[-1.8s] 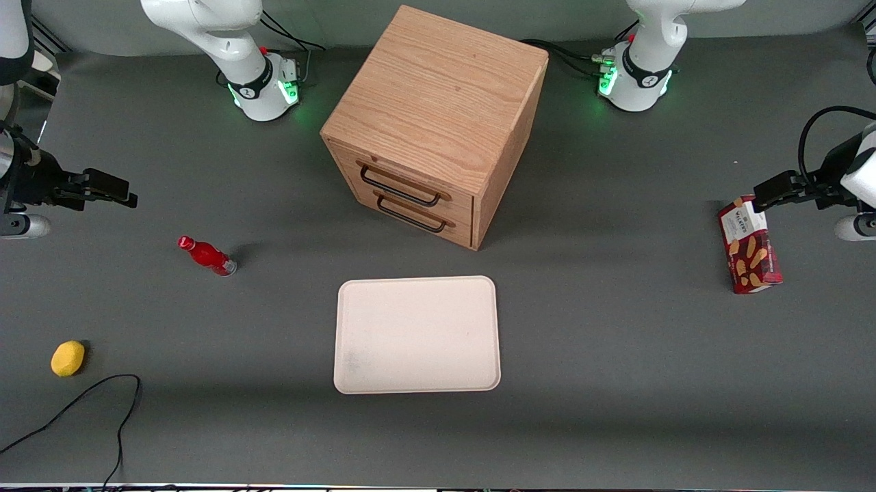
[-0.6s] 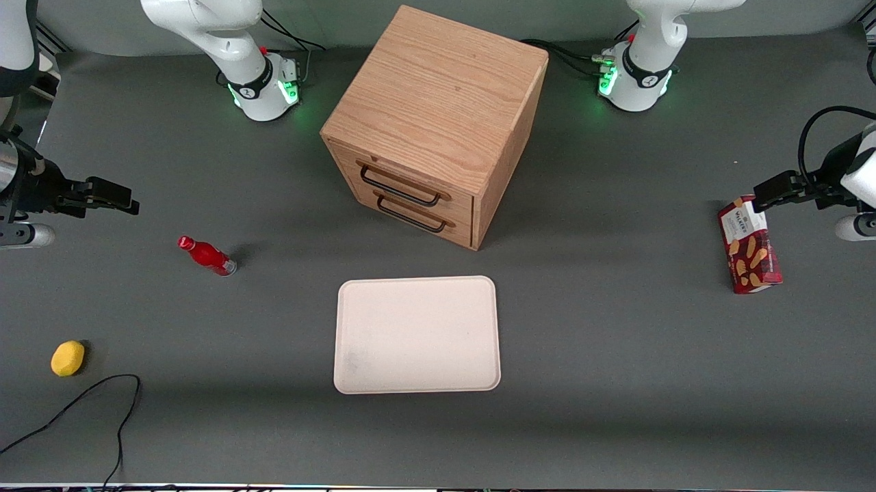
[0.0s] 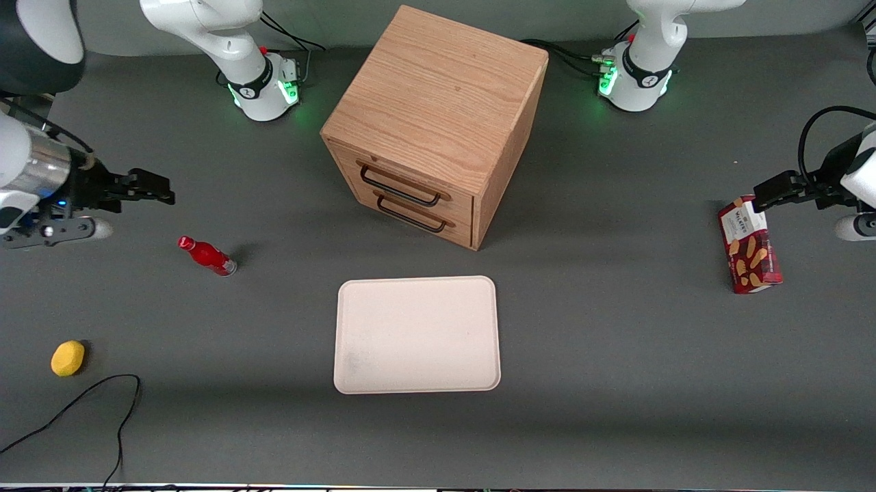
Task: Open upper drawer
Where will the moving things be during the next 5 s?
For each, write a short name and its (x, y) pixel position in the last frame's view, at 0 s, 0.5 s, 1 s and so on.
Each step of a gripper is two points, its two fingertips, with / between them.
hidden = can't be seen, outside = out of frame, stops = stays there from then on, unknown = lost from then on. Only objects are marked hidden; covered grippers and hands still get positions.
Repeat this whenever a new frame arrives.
gripper: (124, 208)/(173, 200) (207, 217)/(253, 201) (244, 219)/(285, 199) (303, 207)/(338, 179) (333, 222)/(361, 187) (357, 219)/(383, 183) (376, 216)/(399, 179) (379, 225)/(399, 186) (379, 228)/(399, 189) (378, 227)/(397, 189) (388, 228)/(407, 191)

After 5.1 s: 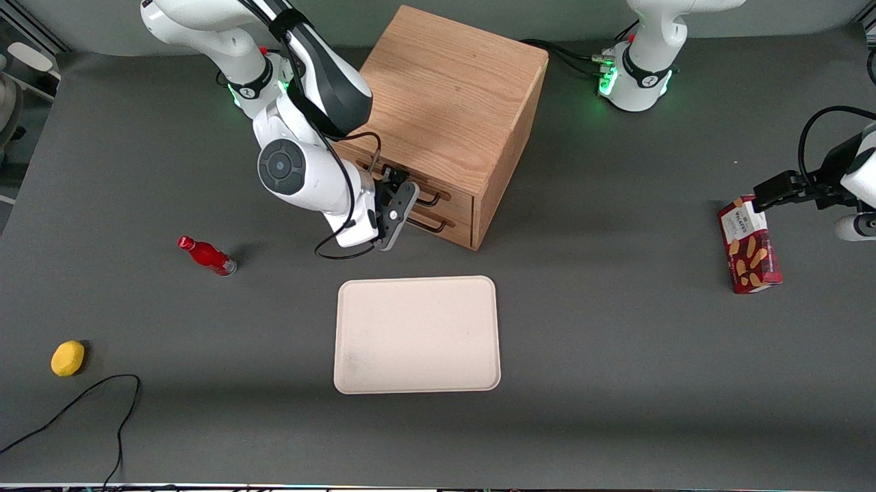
upper wooden drawer with black handle: (426, 128) (424, 133) (421, 140) (416, 149) (413, 154) (411, 158) (408, 165) (403, 174) (399, 183) (394, 191) (389, 201)
gripper: (388, 228)/(407, 191) (384, 232)/(404, 195) (377, 243)/(397, 206) (369, 251)/(390, 214) (363, 257)/(385, 220) (363, 261)/(385, 223) (361, 267)/(384, 230) (353, 279)/(376, 242) (348, 289)/(372, 252) (341, 299)/(366, 262) (336, 307)/(362, 271)

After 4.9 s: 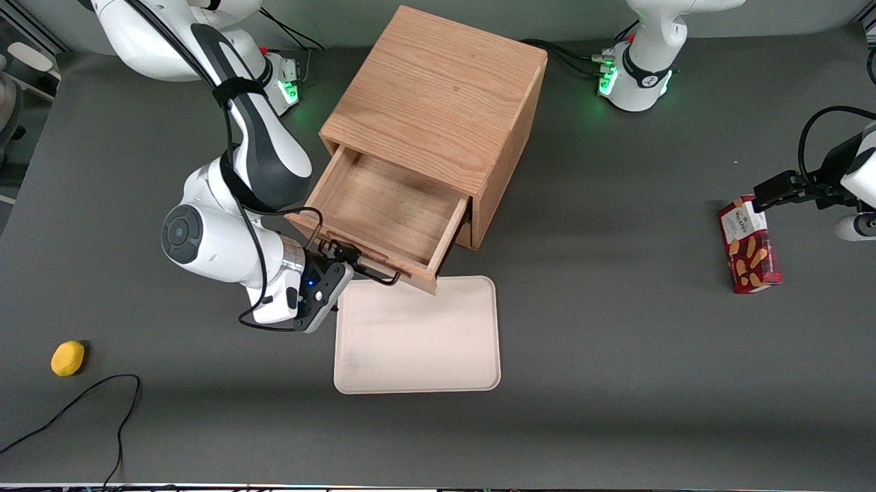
upper wooden drawer with black handle: (390, 200) (386, 207) (382, 214) (379, 221) (374, 230) (372, 235) stops
gripper: (337, 306)/(363, 270) (331, 315)/(358, 278) (325, 322)/(352, 286) (320, 328)/(347, 291) (311, 337)/(339, 300) (305, 345)/(333, 309) (301, 349)/(330, 313) (299, 350)/(328, 312) (272, 348)/(303, 309) (186, 311)/(227, 285) (126, 253)/(174, 242)

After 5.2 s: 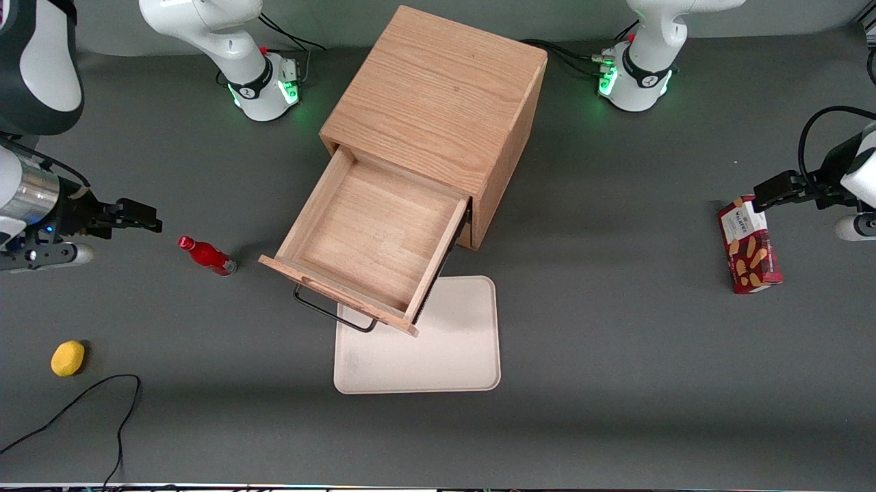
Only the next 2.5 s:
gripper: (113, 234)/(160, 228) (100, 221)/(145, 223) (95, 222)/(140, 223) (99, 216)/(146, 214) (88, 212)/(136, 209) (92, 213)/(140, 210)

